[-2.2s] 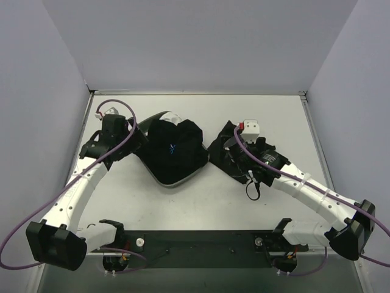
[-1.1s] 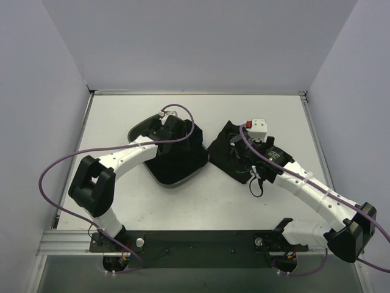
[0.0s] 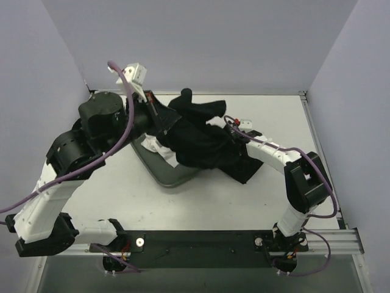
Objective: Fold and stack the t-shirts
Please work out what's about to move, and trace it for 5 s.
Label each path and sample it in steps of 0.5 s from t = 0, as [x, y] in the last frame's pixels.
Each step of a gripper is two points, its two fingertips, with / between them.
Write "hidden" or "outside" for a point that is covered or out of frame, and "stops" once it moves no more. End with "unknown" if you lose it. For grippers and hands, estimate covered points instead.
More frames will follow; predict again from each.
black t-shirt with blue star print: [198, 133] [193, 211] stops
folded black t-shirt: [236, 153] [237, 150] [244, 140] [259, 123] [273, 117] [280, 116] [286, 117] [287, 116] [287, 116] [292, 116] [294, 115]
left gripper: [177, 115]/[179, 118] [185, 181]/[183, 184] [205, 183]/[191, 195] [205, 184]/[191, 195] [204, 184]/[191, 196] [205, 185]/[191, 196] [204, 186]/[190, 198] [202, 186]/[188, 198] [201, 187]/[188, 198] [187, 172]/[175, 182] [172, 164]/[150, 174]
right gripper: [229, 141]/[256, 139] [225, 150]/[251, 152] [233, 137]/[256, 142] [251, 117]/[270, 124] [267, 111]/[284, 121] [258, 114]/[275, 123] [239, 111]/[256, 121] [239, 105]/[254, 116] [247, 98]/[260, 112] [248, 102]/[260, 117] [221, 120]/[236, 132]

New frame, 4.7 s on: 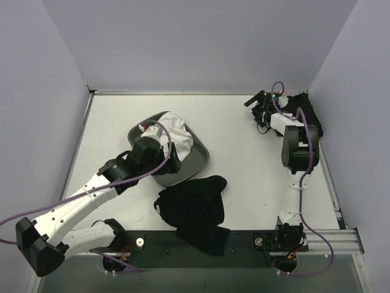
grey-green plastic bin: [169, 149] [169, 149] [169, 149] [169, 146] [148, 129] [136, 121] [133, 120] [131, 119] [131, 119] [131, 119] [124, 126]
crumpled white t-shirt: [169, 137] [169, 137] [169, 137] [172, 136] [150, 120] [136, 112] [132, 110] [129, 109] [129, 109] [129, 109] [119, 118]
left gripper: [180, 164]/[169, 173] [167, 164]/[140, 174] [161, 166]/[139, 175] [154, 165]/[145, 169] [130, 148]/[127, 150] [141, 134]/[130, 137] [169, 123]/[147, 128] [186, 114]/[160, 121] [188, 112]/[164, 119] [177, 121]/[161, 126] [169, 126]/[160, 130]
right gripper: [246, 105]/[259, 121] [207, 128]/[223, 138] [200, 144]/[216, 151] [203, 153]/[219, 159] [206, 162]/[222, 166] [207, 167]/[223, 171] [208, 170]/[223, 175] [210, 173]/[225, 178] [214, 175]/[227, 181] stops

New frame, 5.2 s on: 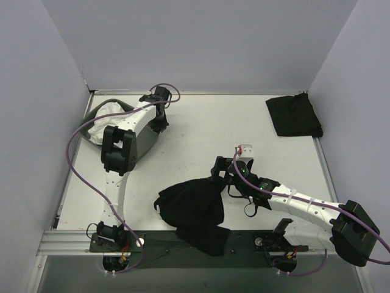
grey-green plastic bin: [119, 130] [131, 121] [137, 115] [138, 114] [137, 114] [128, 113] [114, 111] [102, 111] [105, 110] stops
crumpled white t-shirt: [112, 124] [128, 112] [138, 106] [140, 106] [139, 106] [135, 106] [124, 105] [112, 105] stops
left gripper: [165, 128]/[161, 131] [166, 134]/[162, 136] [170, 131]/[161, 130] [179, 119]/[156, 113] [209, 131]/[191, 123] [181, 123]/[159, 123] [166, 120]/[145, 124] [156, 123]/[133, 129] [170, 136]/[144, 142] [166, 166]/[147, 176] [168, 185]/[149, 193]
right gripper: [213, 178]/[227, 183] [212, 179]/[226, 184] [211, 181]/[224, 186] [212, 183]/[224, 187] [213, 184]/[225, 188] [215, 185]/[227, 189] [213, 188]/[228, 191] [209, 188]/[229, 192] [196, 184]/[219, 194] [183, 202]/[198, 219] [180, 200]/[185, 203]

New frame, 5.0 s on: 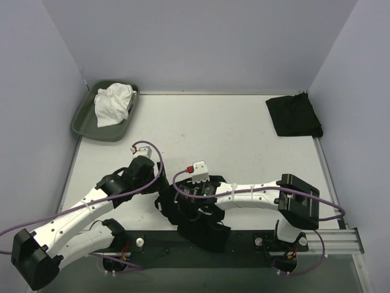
black t-shirt with blue star print: [194, 212] [188, 168] [206, 169] [215, 170] [215, 170] [215, 170] [215, 170] [215, 170] [215, 170] [215, 169] [208, 151]
left gripper: [168, 185]/[149, 193] [168, 185]/[149, 193] [168, 185]/[147, 190] [182, 181]/[160, 183] [201, 165]/[179, 167] [208, 140]/[186, 143] [204, 136]/[184, 138] [204, 134]/[185, 136] [200, 135]/[187, 137] [194, 136]/[190, 137] [191, 95]/[188, 98]
right gripper: [180, 203]/[185, 206] [182, 128]/[186, 128] [214, 139]/[241, 136] [231, 145]/[271, 141] [234, 147]/[275, 145] [239, 154]/[280, 151] [238, 155]/[278, 153] [235, 156]/[276, 154] [235, 158]/[274, 156] stops

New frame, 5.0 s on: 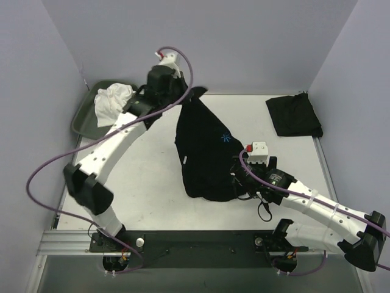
black t-shirt with blue star print: [209, 151] [177, 162] [174, 165] [171, 167] stops
left gripper: [193, 93]/[190, 96] [149, 143]/[147, 147] [144, 175]/[142, 179] [123, 157]/[136, 181] [167, 171]/[166, 188] [181, 189]/[171, 205] [184, 191]/[169, 205] [187, 193]/[168, 205] [180, 197]/[161, 207] [166, 199]/[159, 204] [157, 185]/[155, 189]
right gripper: [235, 159]/[274, 158] [235, 159]/[274, 160] [223, 163]/[261, 161] [222, 162]/[260, 160] [220, 163]/[257, 160] [219, 166]/[256, 162] [222, 168]/[259, 165] [225, 170]/[262, 167] [225, 170]/[261, 167] [224, 170]/[259, 167] [221, 168]/[257, 164]

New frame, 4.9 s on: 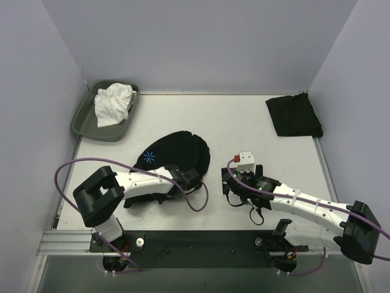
black t-shirt with blue star print: [170, 168] [169, 166] [146, 174] [154, 161] [215, 143] [235, 150] [217, 167] [212, 172] [211, 172] [204, 179] [201, 183]
left gripper: [163, 200]/[160, 203] [140, 138]/[139, 142] [112, 120]/[112, 125] [171, 91]/[170, 95] [251, 66]/[250, 70] [247, 110]/[244, 114] [170, 159]/[168, 164] [147, 173]/[145, 176] [143, 173]/[141, 176] stops
right gripper: [224, 170]/[259, 167] [214, 162]/[249, 157] [204, 162]/[235, 156] [205, 165]/[234, 160] [239, 168]/[259, 172] [239, 169]/[259, 174] [222, 170]/[248, 168] [209, 157]/[234, 157] [197, 144]/[221, 146] [189, 158]/[212, 154] [181, 161]/[206, 154]

